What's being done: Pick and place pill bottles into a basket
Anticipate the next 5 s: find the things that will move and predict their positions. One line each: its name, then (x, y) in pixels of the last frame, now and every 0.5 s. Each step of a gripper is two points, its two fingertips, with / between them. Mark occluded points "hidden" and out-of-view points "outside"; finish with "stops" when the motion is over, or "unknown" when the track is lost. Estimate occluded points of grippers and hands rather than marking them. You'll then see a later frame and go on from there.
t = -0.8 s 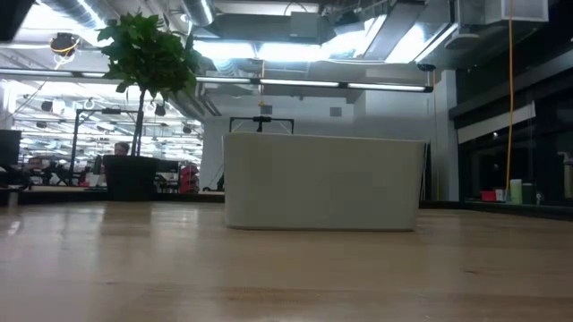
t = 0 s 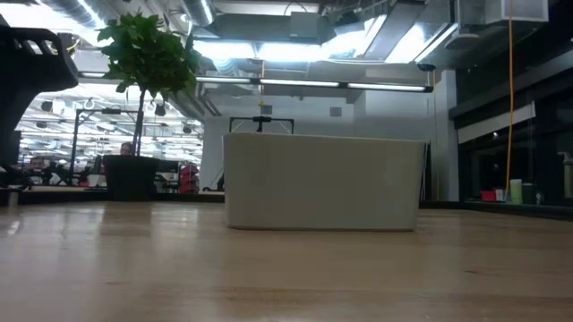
white pill bottle: hidden (0, 150) hidden (147, 46) (269, 43) (359, 53) (385, 82) (382, 115) (380, 133) hidden hidden
robot's left gripper: outside outside outside (181, 50)/(172, 7) (314, 25)/(319, 2) (353, 69)/(357, 51) (397, 94)/(401, 80) (397, 113)/(401, 101) (394, 146)/(397, 137) (393, 169)/(396, 164) (398, 137)/(403, 121)
robot's right gripper: outside outside outside outside outside/(435, 4) outside outside/(453, 4) outside outside stops

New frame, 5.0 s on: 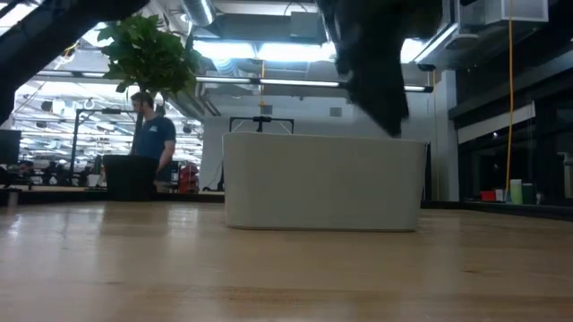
robot's left gripper: (398, 137)/(403, 121) (302, 19)/(308, 6) outside (186, 60)/(192, 29) (165, 124)/(185, 99) (182, 31)/outside (151, 61)/(119, 32) (158, 78)/(137, 58) (163, 85)/(150, 70) stops

